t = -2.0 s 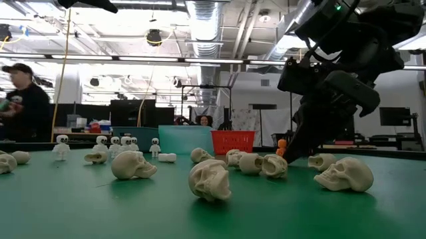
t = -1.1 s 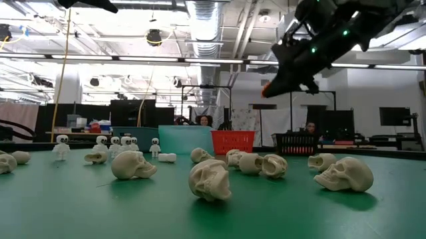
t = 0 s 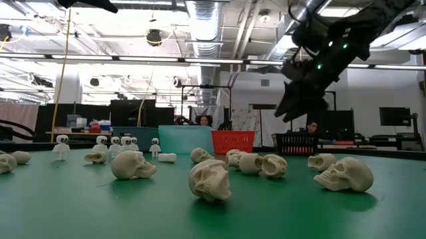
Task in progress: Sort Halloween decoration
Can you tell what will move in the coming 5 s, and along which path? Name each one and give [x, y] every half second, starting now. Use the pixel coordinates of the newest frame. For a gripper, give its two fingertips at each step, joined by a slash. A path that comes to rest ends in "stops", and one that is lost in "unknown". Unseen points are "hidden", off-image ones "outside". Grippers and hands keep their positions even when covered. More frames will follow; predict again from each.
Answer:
robot's right gripper: [274, 115]/[281, 120] [299, 88]/[300, 97] [313, 132]/[313, 138] [315, 174]/[317, 174] [329, 211]/[332, 208] [323, 167]/[325, 165] [260, 98]/[264, 98] [230, 93]/[234, 94] [233, 118]/[239, 119] [219, 85]/[225, 93] [221, 97]/[225, 101]

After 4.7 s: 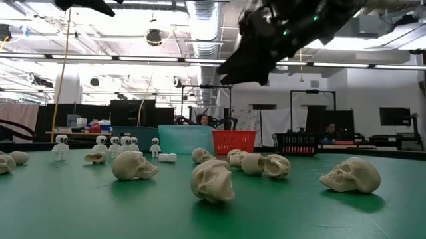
beige plastic skull: [234, 157] [234, 157] hidden [231, 155] [223, 139] hidden hidden hidden hidden hidden hidden
robot's right gripper: [217, 72]/[220, 81] [224, 119]/[230, 119] [231, 167]/[243, 166] [236, 165]/[241, 165] [214, 148]/[218, 148] [217, 97]/[220, 97] [223, 108]/[226, 109] [227, 119]/[232, 120] [206, 107]/[210, 113] [200, 103]/[201, 107] [192, 161]/[197, 159]

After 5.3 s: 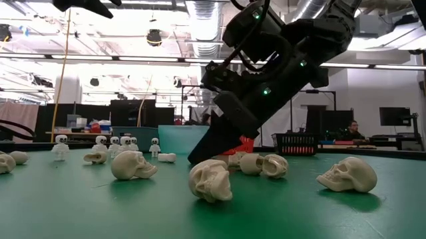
robot's right gripper: [194, 163]/[198, 162] [197, 156]/[199, 156] [199, 90]/[201, 91] [223, 103]/[225, 103] [236, 117]/[239, 118] [233, 117]/[240, 118] [214, 89]/[219, 96] [229, 81]/[223, 91] [221, 144]/[213, 146] [243, 204]/[236, 199] [247, 208]/[244, 205]

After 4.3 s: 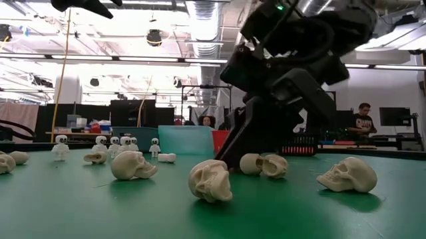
beige plastic skull: [275, 166] [275, 166] [275, 166] [275, 166] [275, 166] [275, 166] [275, 166] [275, 166] [276, 166] [284, 167] [292, 168]
robot's left gripper: [113, 16]/[122, 5] [113, 16]/[122, 5] [113, 16]/[122, 5] [113, 16]/[122, 5] [113, 16]/[122, 5] [113, 15]/[122, 5] [113, 16]/[122, 5] [113, 17]/[121, 6] [112, 17]/[121, 7] [114, 20]/[122, 10] [116, 24]/[125, 15]
robot's right gripper: [237, 190]/[227, 187] [247, 208]/[243, 203] [236, 195]/[235, 194] [215, 117]/[217, 119] [228, 108]/[231, 110] [233, 116]/[240, 118] [221, 87]/[223, 94] [243, 72]/[234, 82] [252, 113]/[239, 117] [246, 150]/[232, 150] [259, 172]/[246, 170]

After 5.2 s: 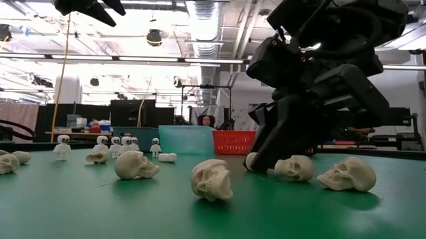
robot's left gripper: [116, 24]/[125, 15] [119, 22]/[127, 12] [116, 16]/[123, 4] [103, 4]/outside [98, 7]/outside [98, 8]/outside [98, 8]/outside [98, 10]/outside stops
robot's right gripper: [257, 175]/[248, 172] [244, 158]/[242, 158] [215, 99]/[216, 100] [229, 107]/[231, 108] [231, 110]/[238, 113] [219, 90]/[219, 100] [261, 87]/[255, 97] [298, 163]/[283, 164] [295, 195]/[286, 191] [282, 173]/[279, 174] [227, 111]/[229, 112]

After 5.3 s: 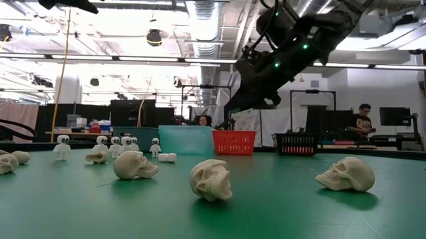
beige plastic skull: [347, 175] [347, 175] [347, 175] [347, 175] [347, 175] [337, 173] hidden hidden hidden hidden hidden
robot's right gripper: [227, 108]/[230, 109] [235, 113]/[240, 115] [223, 104]/[227, 111] [259, 60]/[255, 82] [324, 112]/[312, 129] [359, 232]/[346, 227] outside/[353, 238] [314, 176]/[311, 176] [231, 107]/[233, 107] [230, 104]/[233, 105] [230, 116]/[238, 117]

